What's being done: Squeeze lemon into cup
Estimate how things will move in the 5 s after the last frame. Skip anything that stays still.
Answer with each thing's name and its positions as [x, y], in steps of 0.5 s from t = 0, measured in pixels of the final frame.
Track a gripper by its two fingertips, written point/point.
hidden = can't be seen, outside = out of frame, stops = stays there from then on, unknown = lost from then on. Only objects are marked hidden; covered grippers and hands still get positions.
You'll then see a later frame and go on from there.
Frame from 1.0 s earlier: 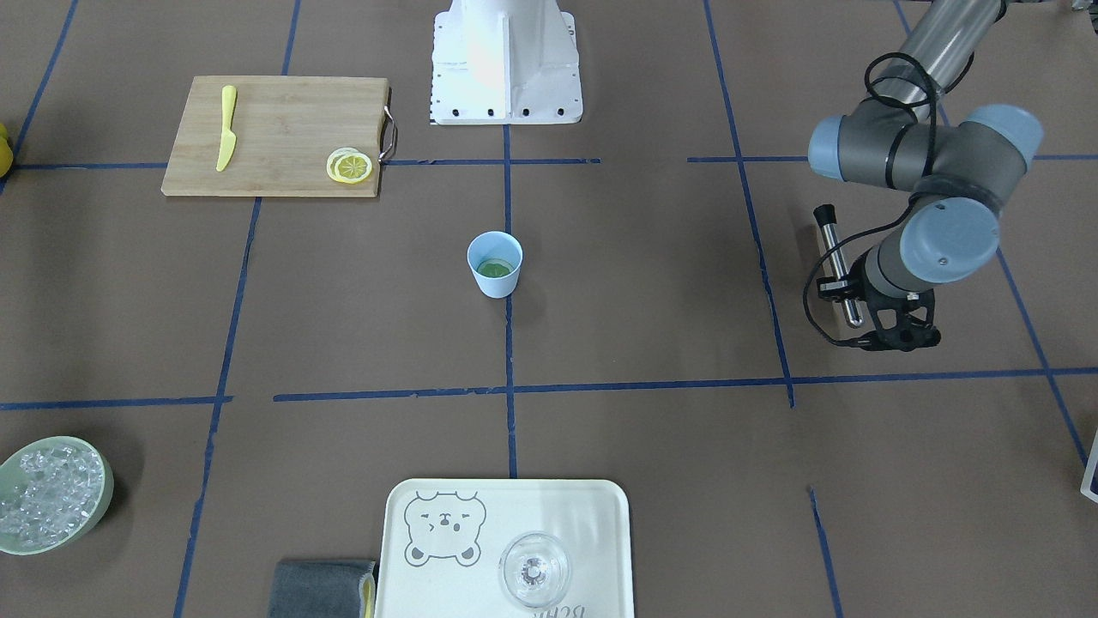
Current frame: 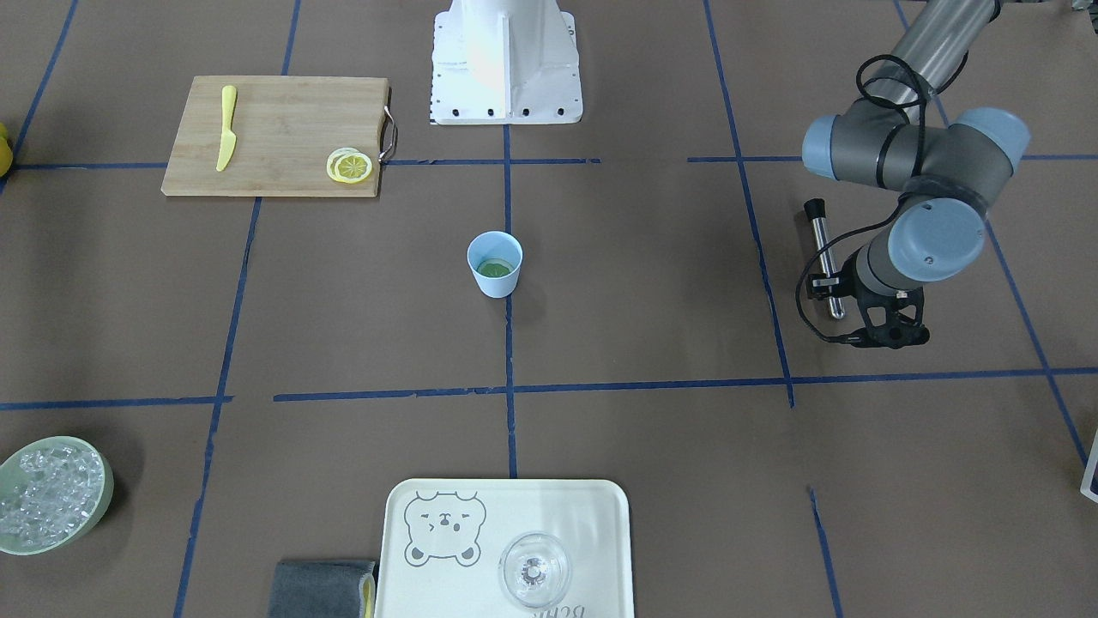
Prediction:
robot's left gripper: [857, 292]/[822, 294] [912, 301]/[849, 307] [1027, 315]/[954, 314] outside outside outside outside outside outside outside outside

